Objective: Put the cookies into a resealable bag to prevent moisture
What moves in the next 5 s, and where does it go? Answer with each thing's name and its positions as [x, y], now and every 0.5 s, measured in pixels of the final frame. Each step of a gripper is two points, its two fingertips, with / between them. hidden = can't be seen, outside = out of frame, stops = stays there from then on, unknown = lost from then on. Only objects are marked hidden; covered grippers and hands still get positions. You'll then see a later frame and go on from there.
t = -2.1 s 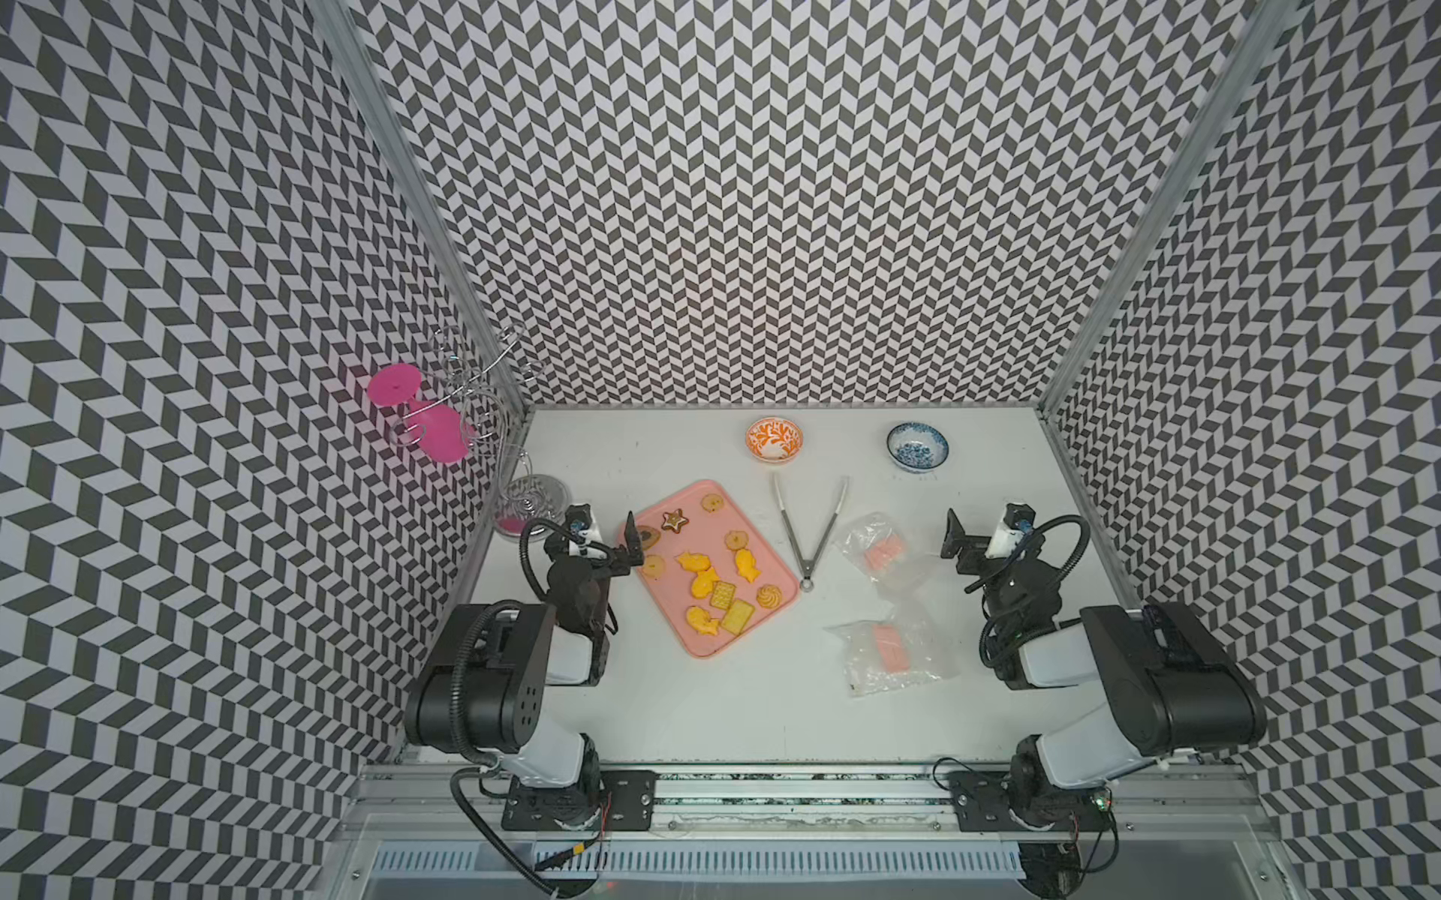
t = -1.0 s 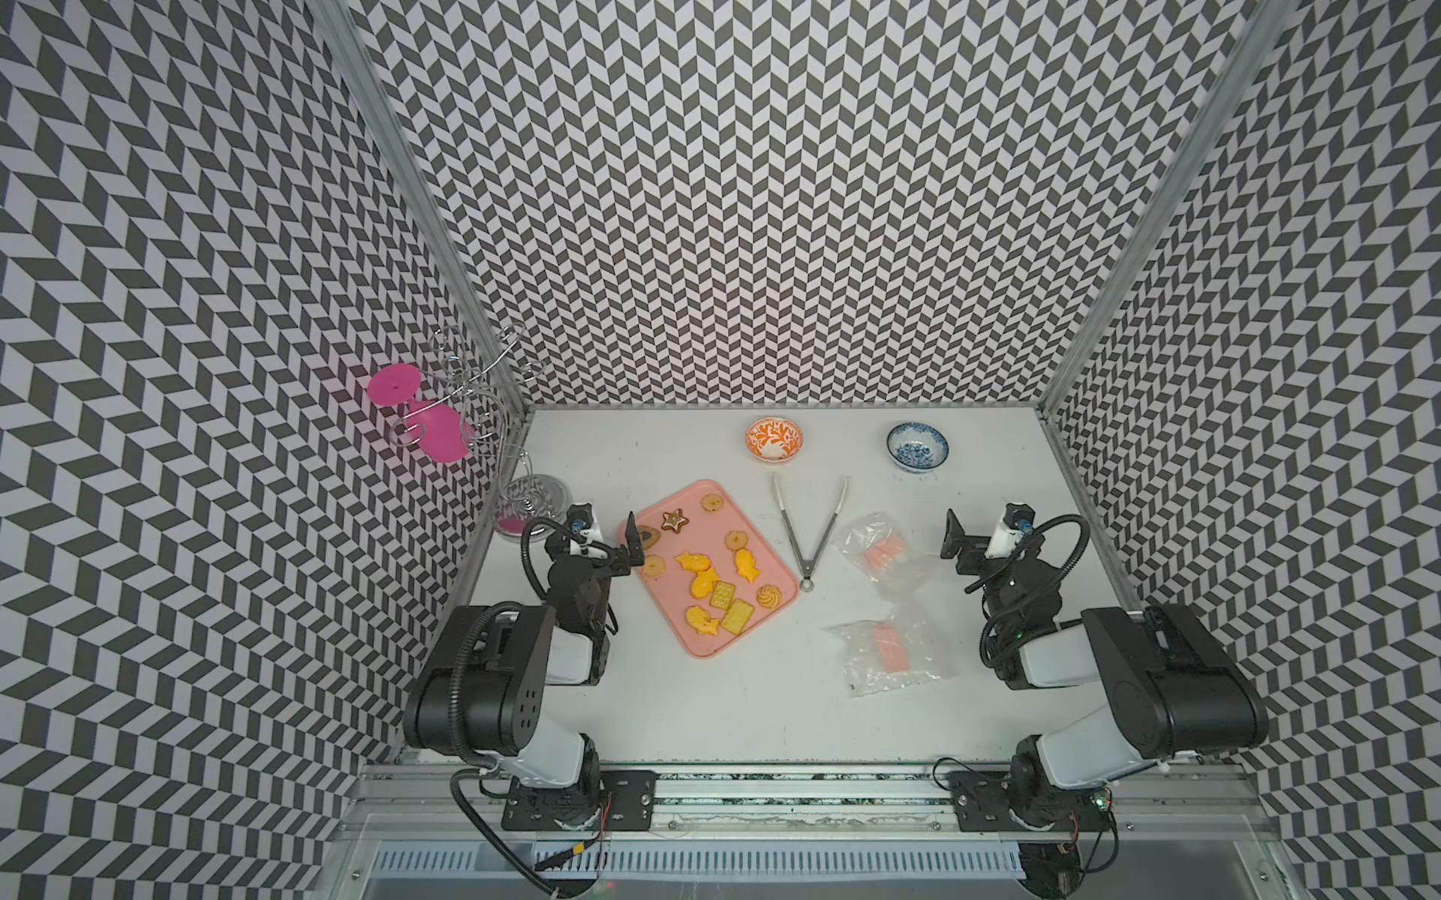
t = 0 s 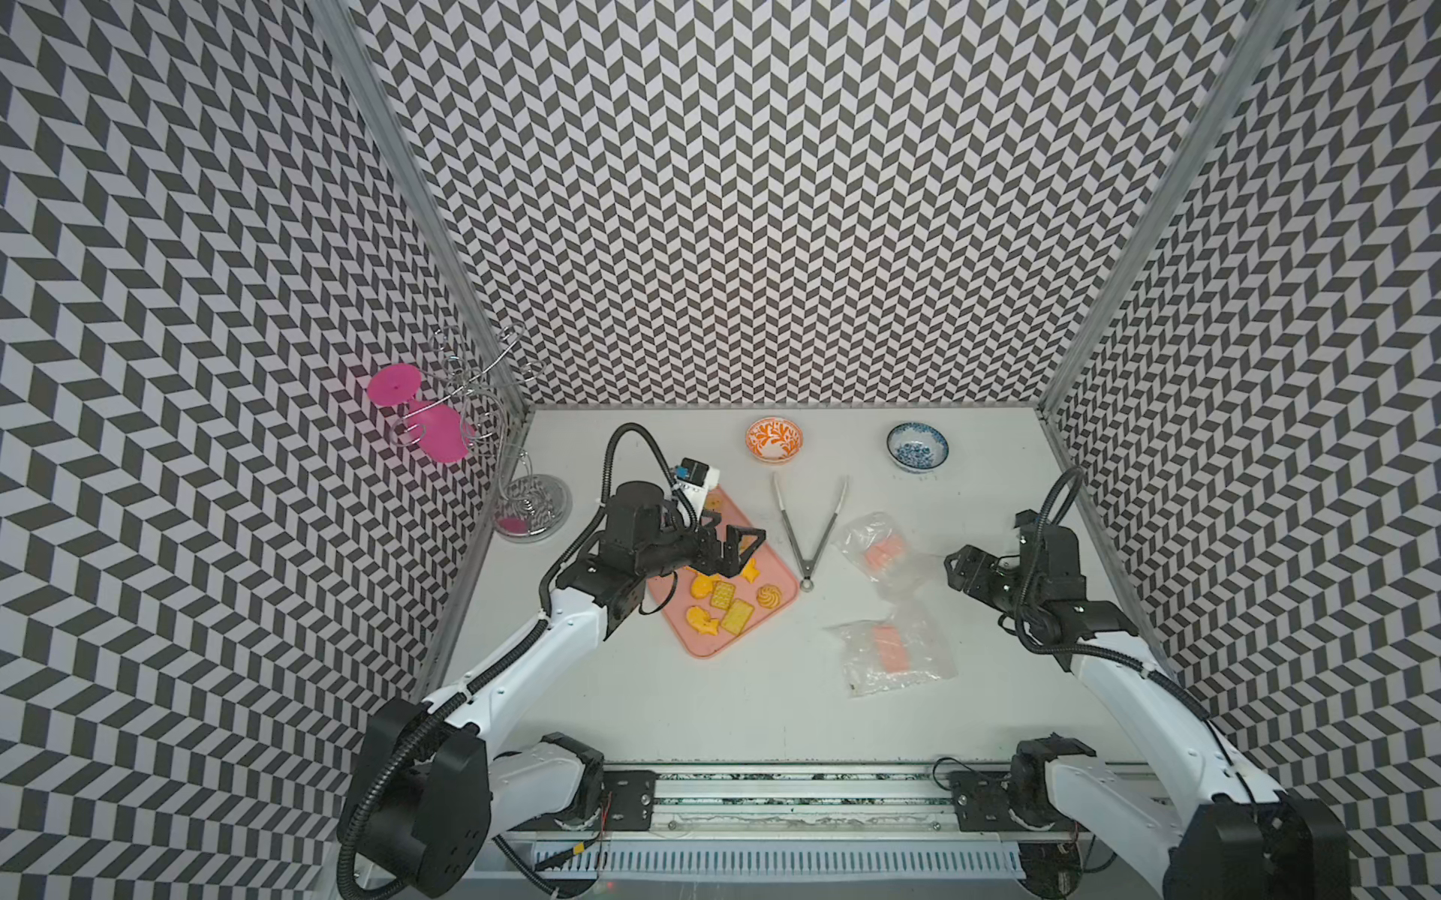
clear resealable bag: [887, 553] [887, 553] [880, 546] [877, 542] [863, 536] [850, 530] [837, 530] [823, 535] [802, 538] [737, 579] [685, 591]
left gripper: [765, 533]/[741, 567] [797, 560]/[763, 592] [799, 560]/[764, 592] [802, 561]/[769, 592] [815, 543]/[794, 565] [828, 525]/[818, 539] [828, 518]/[824, 526] [811, 521]/[806, 528] [786, 522]/[781, 529] [719, 558]/[715, 565] [667, 562]/[663, 569]
right gripper: [948, 576]/[957, 551] [920, 591]/[931, 568] [910, 575]/[920, 556] [908, 566]/[913, 557] [884, 549]/[887, 540] [860, 531]/[862, 524] [845, 524]/[847, 517] [841, 531]/[842, 523] [833, 541]/[833, 532] [765, 562]/[767, 555] [722, 590]/[725, 582]

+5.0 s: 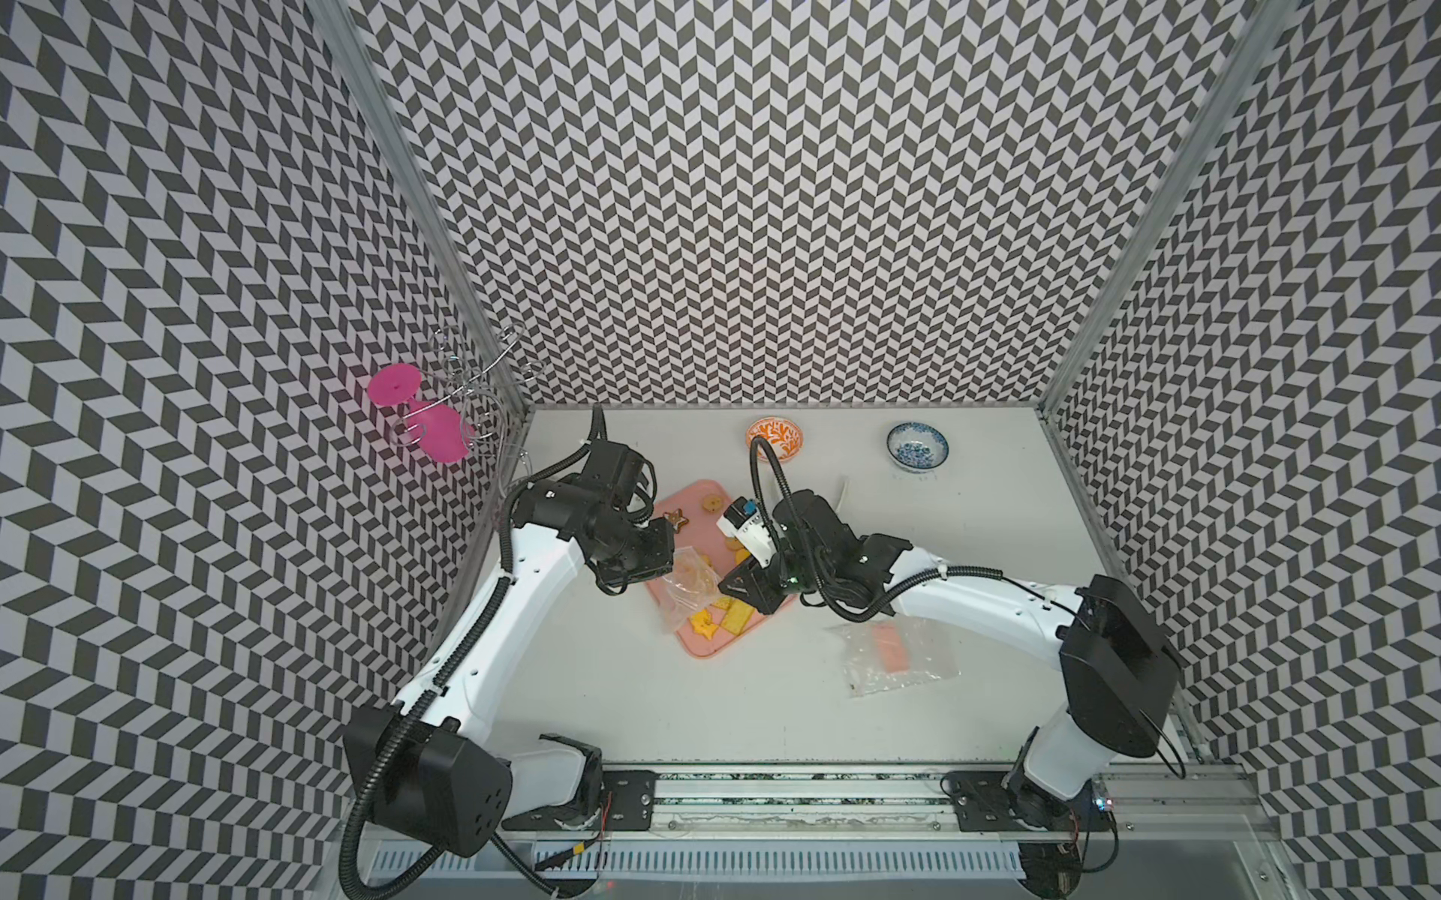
clear resealable bag: [687, 589] [659, 616] stops
metal tongs with white tips: [808, 529] [808, 529] [808, 529] [808, 529] [808, 529] [810, 529] [828, 530] [835, 541] [797, 575] stops
left gripper: [669, 560]/[664, 567] [648, 587]/[644, 591] [660, 589]/[655, 596] [669, 589]/[664, 596] [671, 589]/[666, 596] stops
right gripper: [723, 589]/[725, 583] [710, 601]/[721, 575] [779, 585]/[761, 558] [802, 580]/[797, 544] [790, 562]/[824, 560] [798, 562]/[820, 560] [823, 570]/[842, 565] [838, 577]/[856, 566] [800, 592]/[812, 572] [793, 591]/[805, 573] [786, 589]/[797, 571]

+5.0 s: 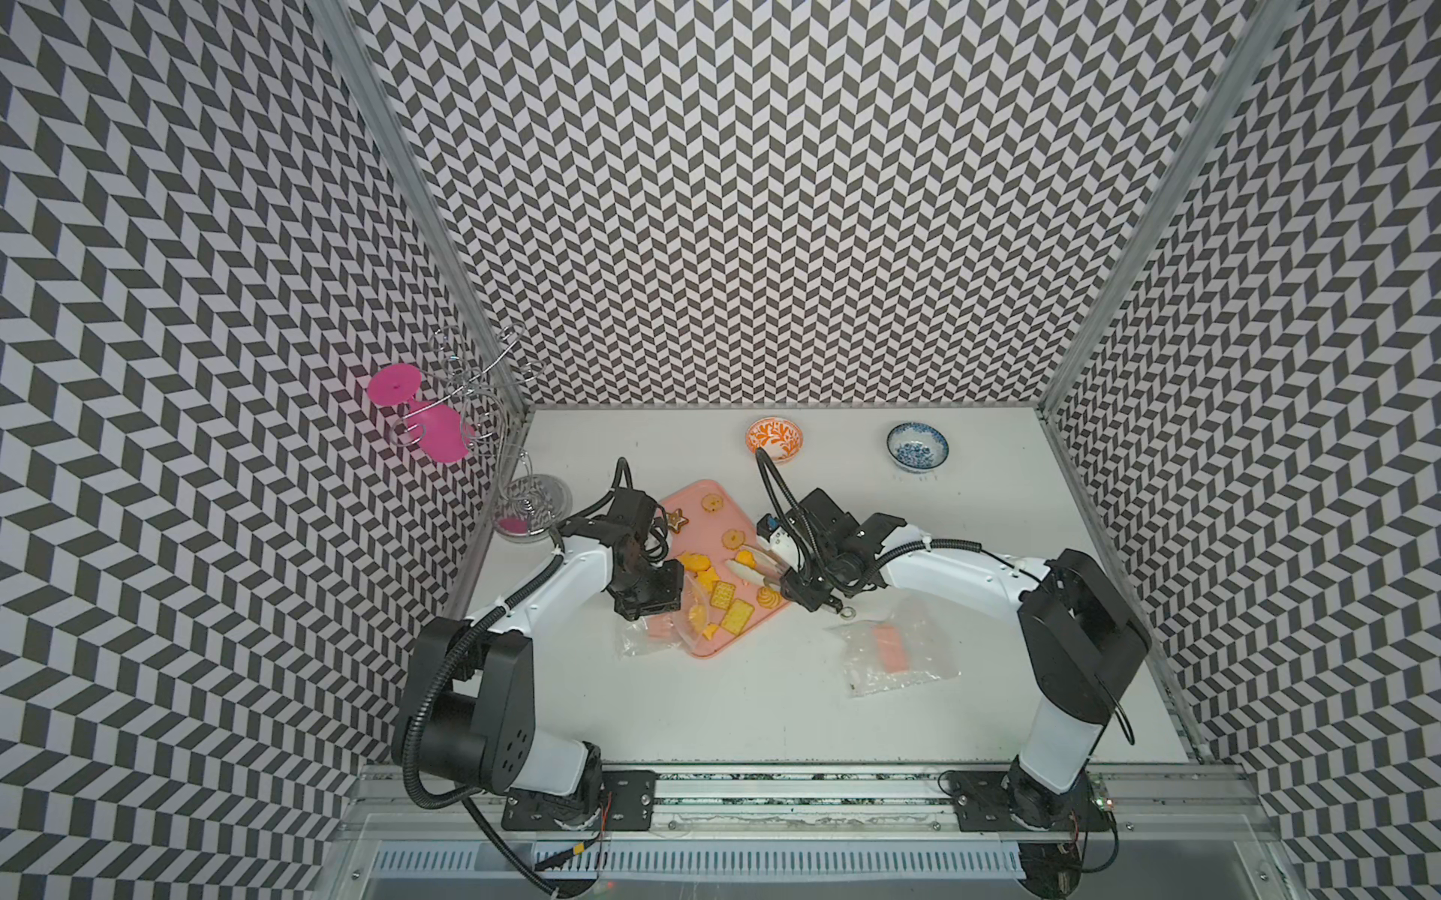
metal tongs with white tips: [786, 576] [783, 571] [774, 583] [770, 605] [761, 611] [760, 606] [764, 595] [778, 584] [768, 584] [752, 585] [757, 573]
yellow fish-shaped cookie: [745, 560] [741, 551] [712, 604] [714, 607] [715, 603] [710, 593] [710, 577] [724, 563] [708, 562] [691, 567] [684, 576]
right gripper: [786, 589]/[797, 571] [783, 585]/[795, 567] [776, 593]/[787, 576] [781, 617]/[788, 598] [770, 626]/[777, 603] [769, 620]/[775, 601] [772, 608]/[780, 592] [783, 595]/[792, 580] [771, 595]/[780, 579] [755, 596]/[764, 580] [759, 585]/[768, 567]

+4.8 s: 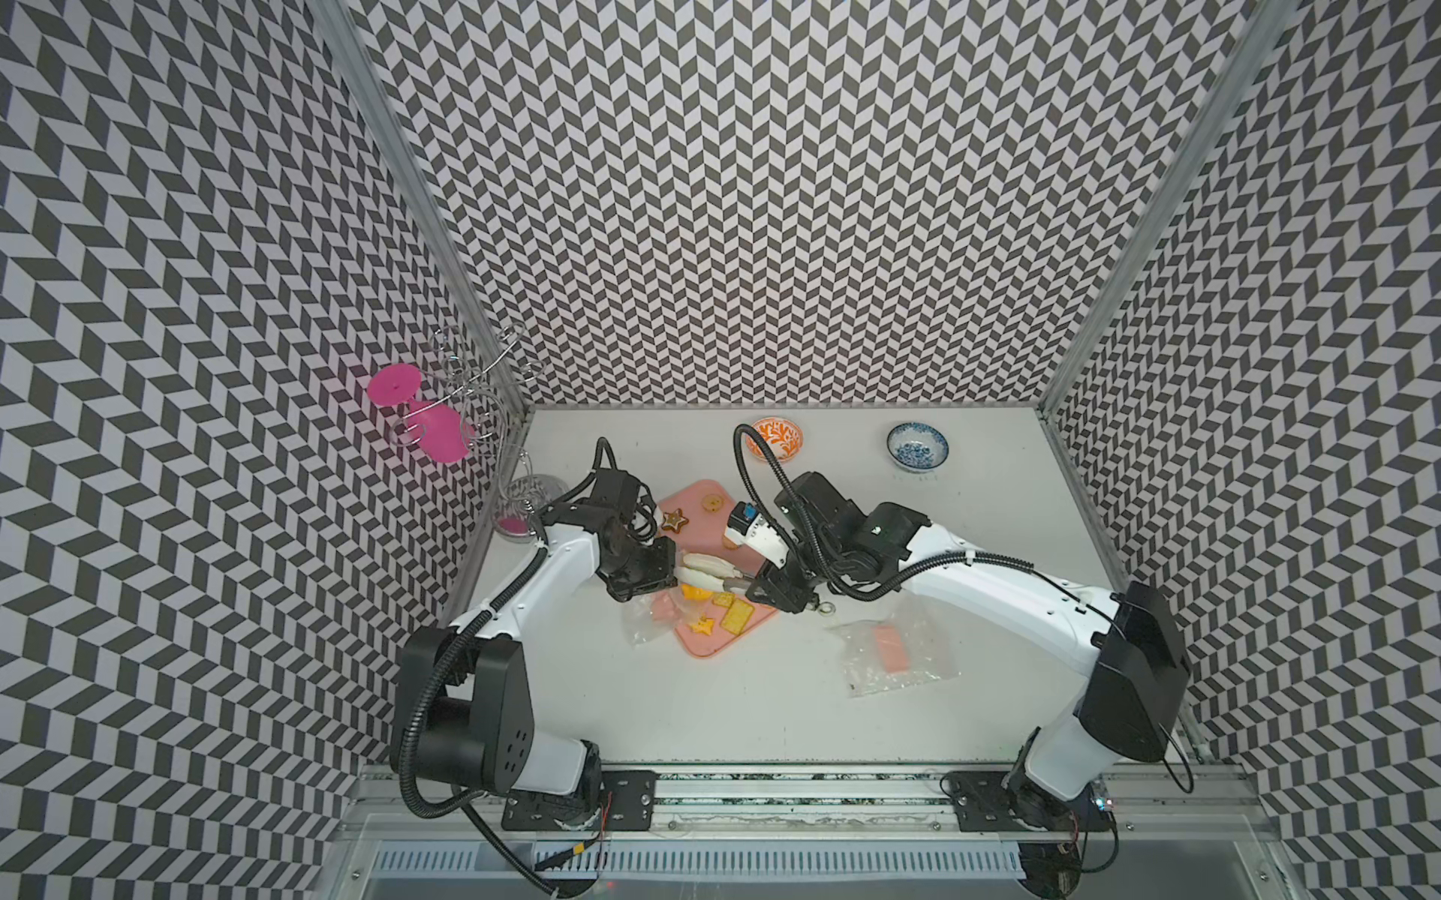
metal tongs with white tips: [748, 585] [770, 556] [778, 580] [773, 602] [767, 598] [763, 596] [763, 591] [769, 573] [752, 584] [741, 589] [770, 567]
yellow fish-shaped cookie: [687, 569] [679, 587] [674, 595] stops
yellow square cookie: [723, 592] [723, 592] [723, 592] [723, 592] [725, 589] [725, 587] [725, 583] [716, 559] [692, 564] [680, 584] [671, 589]
right gripper: [750, 596]/[759, 578] [772, 569]/[783, 551] [781, 593]/[790, 572] [777, 615]/[784, 594] [772, 610]/[779, 590] [768, 607]/[774, 587] [766, 602]/[773, 583] [771, 585]/[779, 567] [756, 595]/[765, 577] [744, 602]/[753, 582] [773, 580]/[783, 560]

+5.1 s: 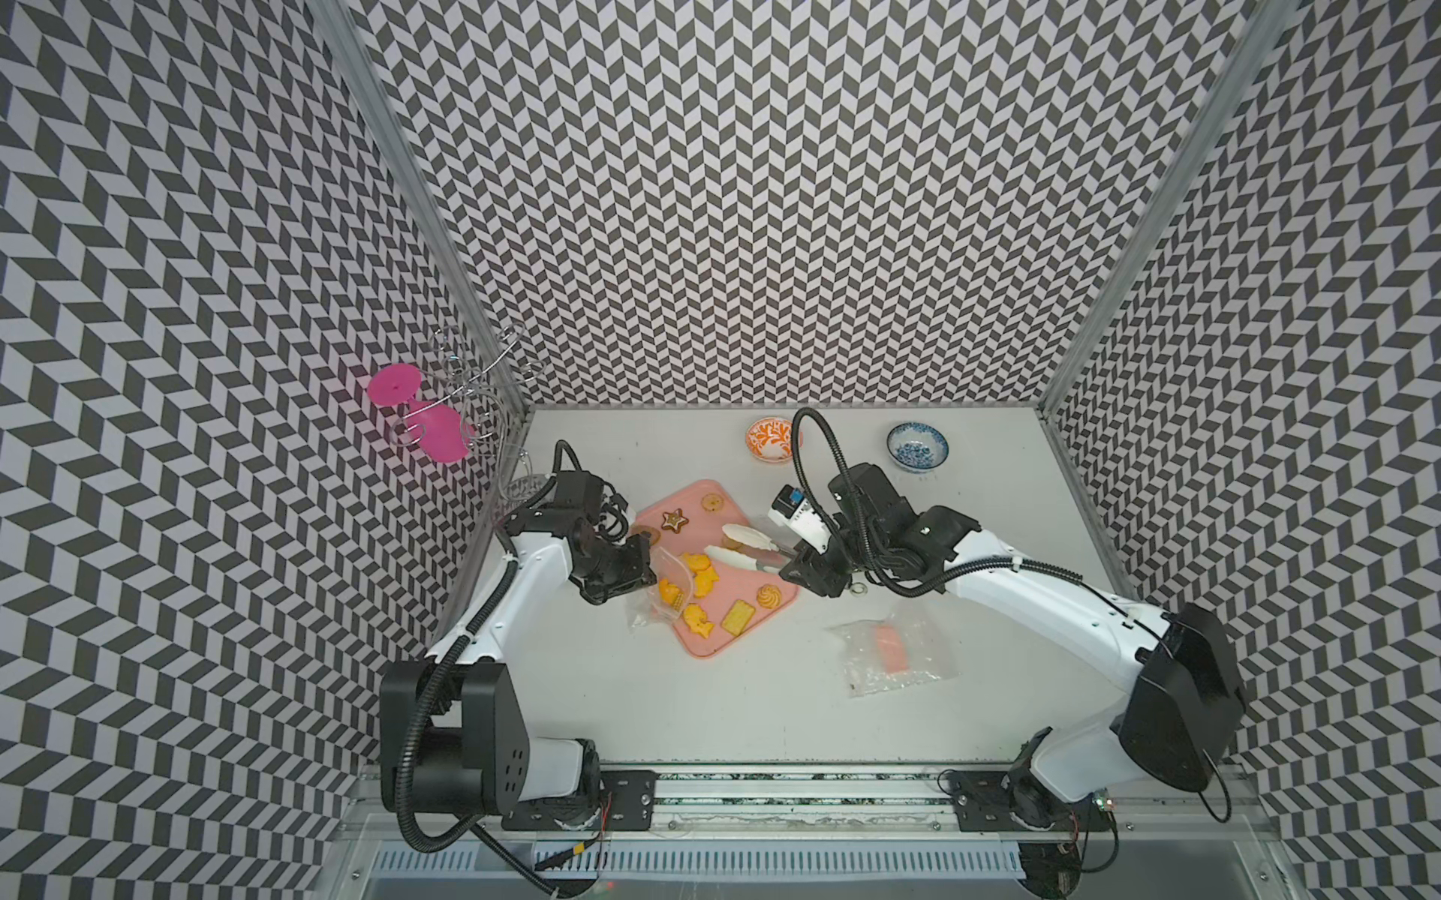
metal tongs with white tips: [779, 560] [750, 619] [741, 614] [737, 592] [732, 575] [724, 583] [751, 579] [752, 577] [746, 578] [751, 578] [754, 565]
yellow curved cookie: [700, 619] [696, 617] [698, 607] [684, 574] [672, 552] [665, 580] [664, 589] stops
yellow fish-shaped cookie: [705, 583] [705, 583] [705, 583] [705, 583] [705, 582] [705, 579] [705, 577] [705, 576] [708, 574] [713, 572] [698, 544]
right gripper: [781, 574]/[793, 553] [759, 634]/[765, 607] [750, 628]/[757, 607] [744, 604]/[752, 586] [737, 587]/[746, 571] [731, 597]/[740, 577] [758, 596]/[768, 572] [764, 594]/[774, 569] [760, 592]/[768, 571] [761, 590]/[768, 573] [757, 574]/[765, 558]

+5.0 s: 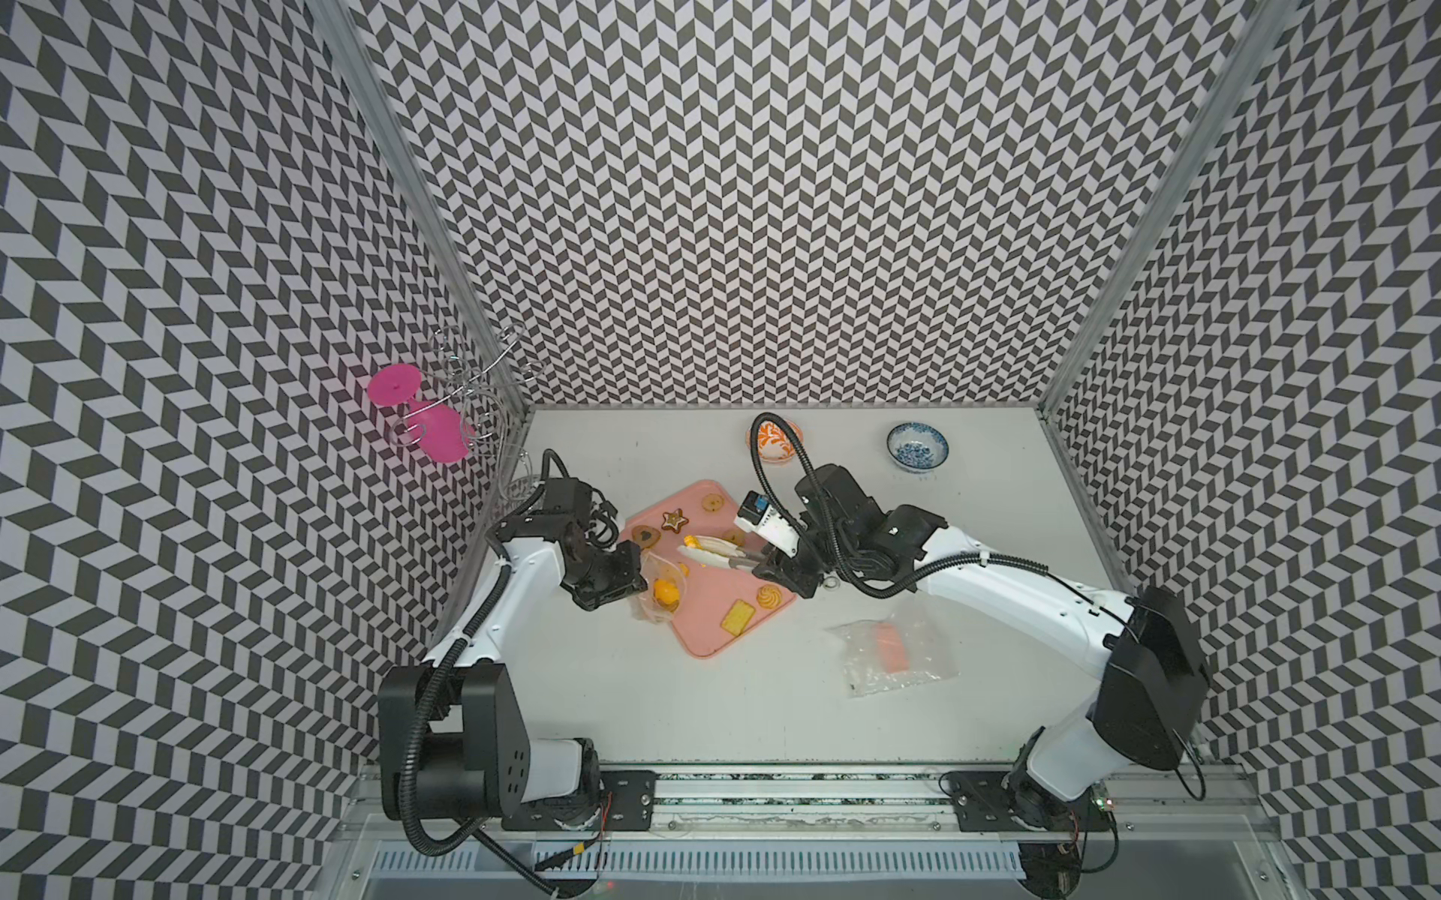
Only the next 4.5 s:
metal tongs with white tips: [754, 565] [720, 585] [757, 540] [737, 564] [724, 570] [732, 567] [754, 553] [738, 576] [727, 594] [725, 594]
yellow fish-shaped cookie: [698, 544] [669, 571] [678, 571] [676, 571] [674, 570] [682, 564] [690, 535] [671, 560] [659, 588] [653, 598]
small yellow cookie: [691, 542] [662, 571] [662, 592] [651, 593] [646, 594] [648, 594] [659, 592] [661, 594] [655, 600] [651, 603]
right gripper: [757, 574]/[765, 558] [727, 598]/[736, 580] [763, 556]/[775, 535] [747, 580]/[757, 556] [737, 586]/[746, 561] [745, 580]/[752, 562] [762, 564]/[770, 548] [746, 588]/[755, 571] [733, 605]/[742, 587] [732, 605]/[741, 587]

